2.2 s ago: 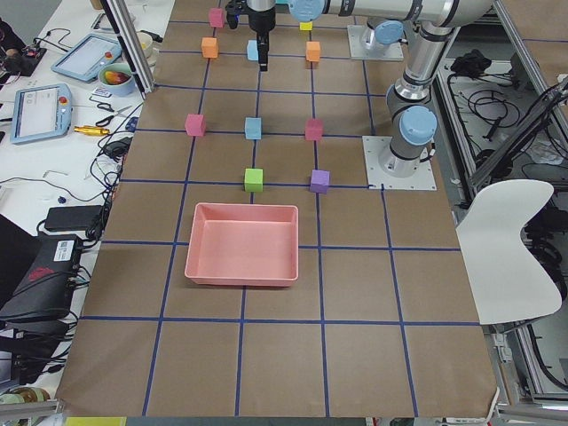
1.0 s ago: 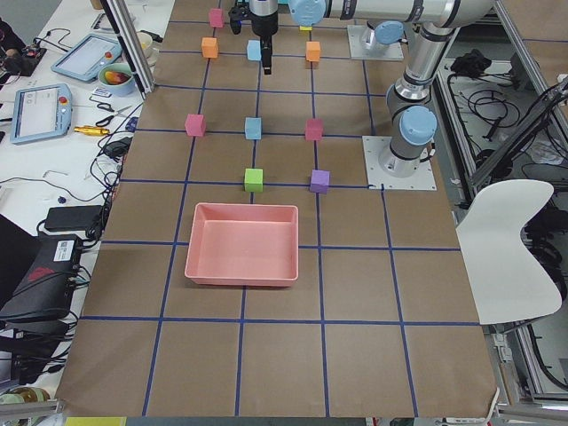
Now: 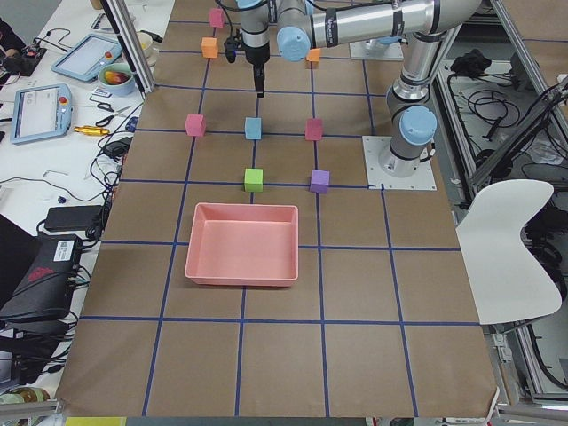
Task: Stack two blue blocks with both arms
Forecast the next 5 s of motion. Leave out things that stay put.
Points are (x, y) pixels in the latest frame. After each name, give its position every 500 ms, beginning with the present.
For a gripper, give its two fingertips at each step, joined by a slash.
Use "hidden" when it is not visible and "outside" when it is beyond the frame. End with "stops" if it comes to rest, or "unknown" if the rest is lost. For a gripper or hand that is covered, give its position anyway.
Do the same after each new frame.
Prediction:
light blue block: (253, 128) (253, 128) (253, 128) (253, 128) (253, 128) (253, 128) (253, 127) (252, 126) (249, 117) (246, 108) (250, 99)
light blue block: hidden hidden (254, 50) (254, 50) (254, 50) (256, 47) hidden hidden hidden (288, 84) (288, 84)
robot's left gripper: (261, 99)/(261, 81) (256, 119)/(256, 101) (253, 130)/(254, 114) (255, 137)/(256, 120) (257, 138)/(257, 122) (254, 138)/(254, 122) (254, 138)/(254, 123) (253, 135)/(253, 125) (249, 128)/(249, 118) (247, 117)/(247, 108) (250, 105)/(250, 95)
robot's right gripper: outside (261, 16)/(262, 5) (247, 39)/(248, 28) (251, 50)/(252, 38) (255, 55)/(257, 46) (256, 52)/(257, 45) (274, 56)/(273, 49) (280, 75)/(280, 68) (286, 84)/(286, 77) stops

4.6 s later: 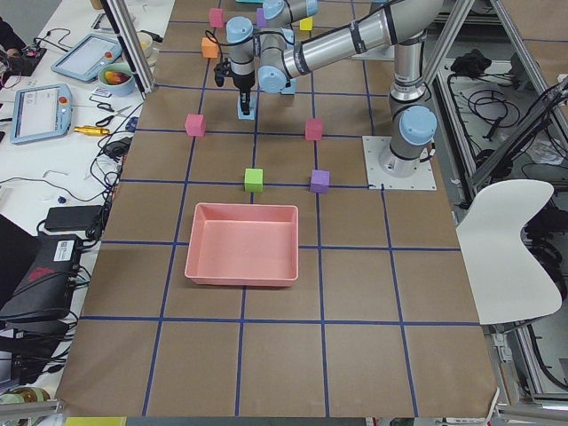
light blue block: (246, 107) (251, 98) (256, 89) (266, 80) (281, 71) (287, 69) (288, 69) (288, 69) (288, 70) stops
robot's left gripper: (247, 116)/(248, 106) (250, 104)/(250, 94) (255, 97)/(255, 88) (267, 86)/(266, 78) (283, 79)/(282, 72) (289, 76)/(288, 68) (289, 77)/(288, 69) (287, 75)/(286, 68) (290, 78)/(289, 71) (291, 81)/(289, 71) (284, 75)/(283, 60)
robot's right gripper: (289, 88)/(289, 80) (288, 87)/(287, 76) (280, 71)/(279, 58) (270, 39)/(270, 27) (265, 22)/(265, 11) (266, 10)/outside (276, 6)/outside (277, 1)/outside outside stops

